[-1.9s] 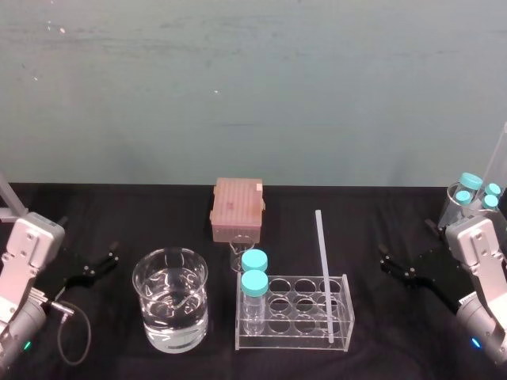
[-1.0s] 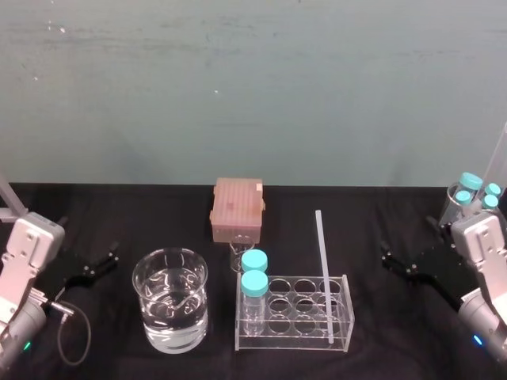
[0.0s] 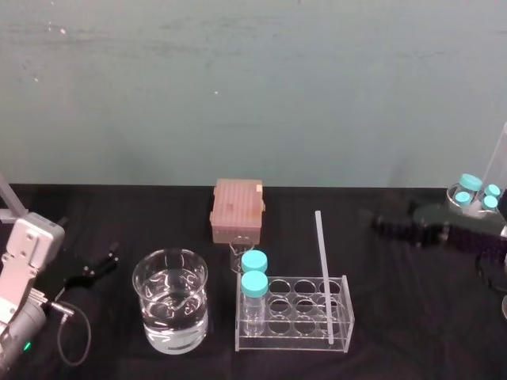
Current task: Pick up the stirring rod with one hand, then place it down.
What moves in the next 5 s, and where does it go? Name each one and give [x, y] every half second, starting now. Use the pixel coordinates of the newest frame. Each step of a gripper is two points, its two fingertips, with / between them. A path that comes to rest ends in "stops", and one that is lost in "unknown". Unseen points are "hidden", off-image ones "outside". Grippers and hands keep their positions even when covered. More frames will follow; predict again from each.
white stirring rod: [325, 276] [325, 276] [325, 276] [325, 276] [325, 276] [326, 276] [326, 276] [328, 276] [332, 263] [338, 224] [341, 176]
robot's right gripper: [357, 213]/[379, 200] [329, 253]/[352, 236] [309, 251]/[333, 229] [295, 248]/[319, 226] [292, 254]/[317, 233] [294, 251]/[314, 234] [301, 246]/[309, 238] [306, 243]/[309, 241] [309, 236]/[312, 234] [321, 193]/[323, 190] [327, 139]/[330, 137]

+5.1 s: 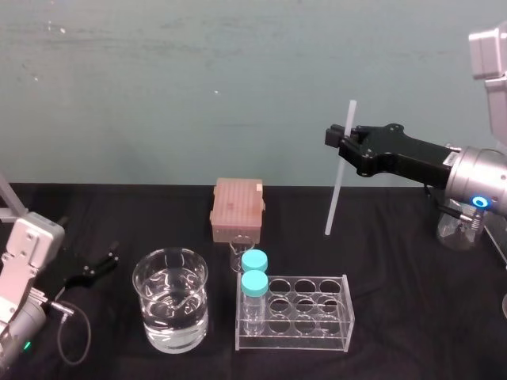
white stirring rod: [341, 167] [331, 162] [332, 161] [332, 161] [332, 161] [332, 161] [332, 161] [332, 161] [336, 162] [348, 198] [346, 228]
robot's right gripper: [326, 132]/[328, 130] [316, 129]/[319, 127] [317, 129]/[320, 127] [317, 129]/[320, 127] [317, 129]/[320, 127] [317, 129]/[320, 127] [317, 129]/[320, 127] [317, 129]/[320, 127] [322, 116]/[325, 114] [332, 174]/[334, 171] [329, 196]/[331, 193]

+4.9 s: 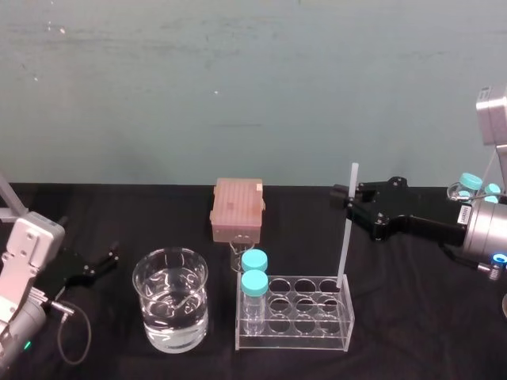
white stirring rod: [347, 226] [344, 237] [341, 249] [337, 260] [334, 268] [333, 273] [333, 274] [333, 272] [332, 273] stops
robot's right gripper: [329, 196]/[331, 193] [331, 202]/[332, 199] [326, 220]/[328, 217] [316, 232]/[318, 229] [315, 243]/[317, 240] [313, 246]/[315, 243] [314, 248]/[315, 245] [307, 252]/[316, 238] [302, 260]/[320, 231] [303, 252]/[323, 220] [317, 142]/[347, 118]

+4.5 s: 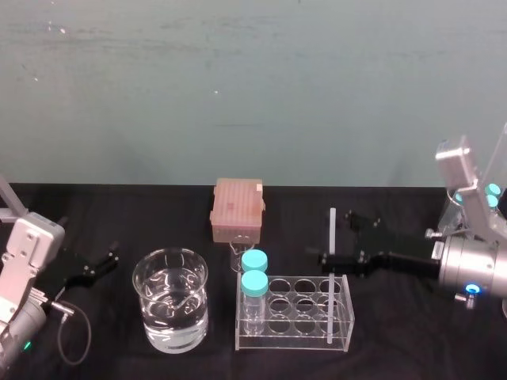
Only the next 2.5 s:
robot's right gripper: [303, 252]/[323, 220] [317, 142]/[347, 118] [340, 144]/[381, 135] [351, 181]/[393, 174] stops

